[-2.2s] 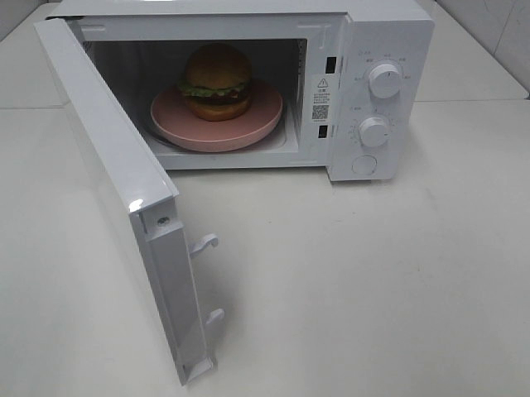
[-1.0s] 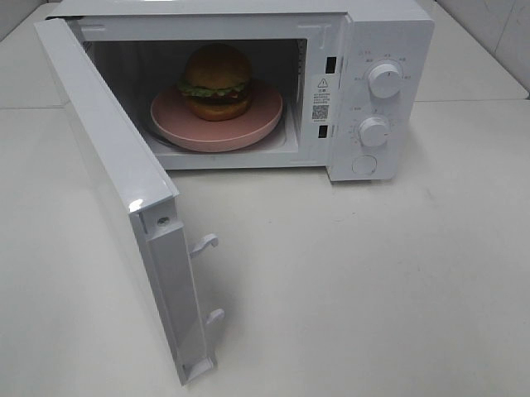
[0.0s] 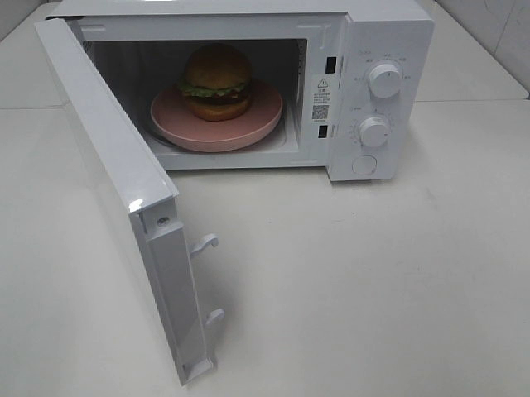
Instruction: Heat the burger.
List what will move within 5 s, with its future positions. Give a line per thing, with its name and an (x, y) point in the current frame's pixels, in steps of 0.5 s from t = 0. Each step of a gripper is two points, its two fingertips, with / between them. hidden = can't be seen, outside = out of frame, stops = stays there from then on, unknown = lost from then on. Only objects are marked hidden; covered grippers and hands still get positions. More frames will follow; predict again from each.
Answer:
white microwave door: (119, 184) (119, 184) (119, 184) (119, 184) (119, 184) (119, 184) (119, 184) (121, 183) (143, 173) (187, 147) (207, 118)
left gripper: outside outside outside outside outside outside outside (51, 131)/(53, 142) (93, 128)/(95, 139) (137, 123)/(139, 133) (191, 113)/(192, 123)

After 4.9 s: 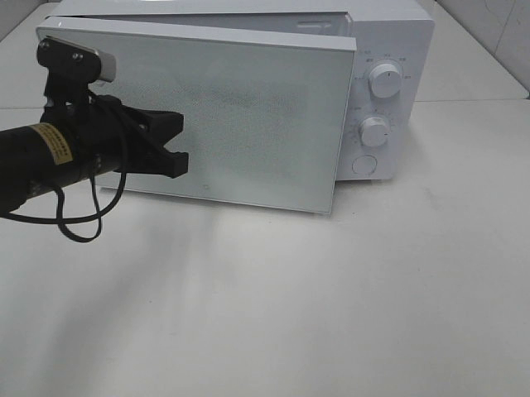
white microwave door: (207, 120) (206, 110) (206, 108) (204, 105) stops
left gripper: (181, 117)/(182, 127) (232, 98)/(234, 108) (279, 89)/(280, 98) (310, 83)/(312, 92) (298, 104)/(302, 112) (258, 159)/(266, 167) (158, 160)/(167, 168) (63, 113)/(69, 121) outside outside outside

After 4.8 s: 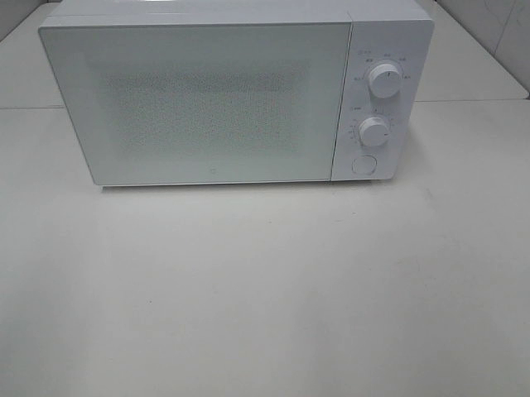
right gripper: outside outside outside outside outside outside outside (503, 51)/(520, 41) (450, 89)/(489, 81) (407, 101)/(436, 103) (392, 127)/(428, 130)

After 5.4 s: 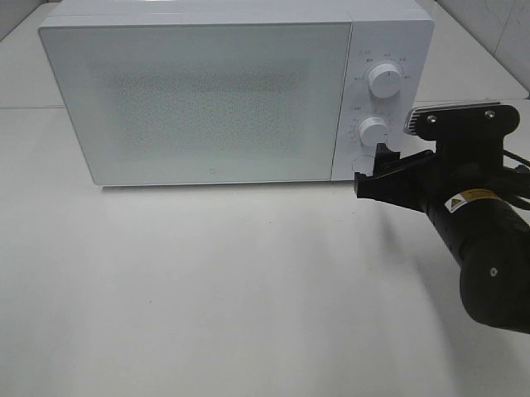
right gripper: (381, 148)/(422, 152) (364, 127)/(407, 130) (353, 128)/(402, 129) (345, 128)/(398, 129) (350, 128)/(394, 129) (359, 127)/(388, 132) (363, 122)/(384, 139) (371, 117)/(375, 145) (375, 117)/(371, 146) (375, 117)/(371, 146) (379, 120)/(377, 148)

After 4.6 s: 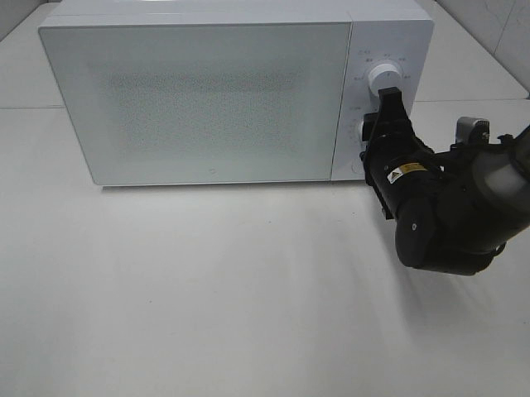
right gripper: (375, 117)/(371, 146) (380, 121)/(378, 149) (385, 125)/(385, 152) (377, 160)/(397, 154) (354, 187)/(385, 166) (386, 244)/(430, 203) (423, 297)/(479, 237) outside outside outside outside

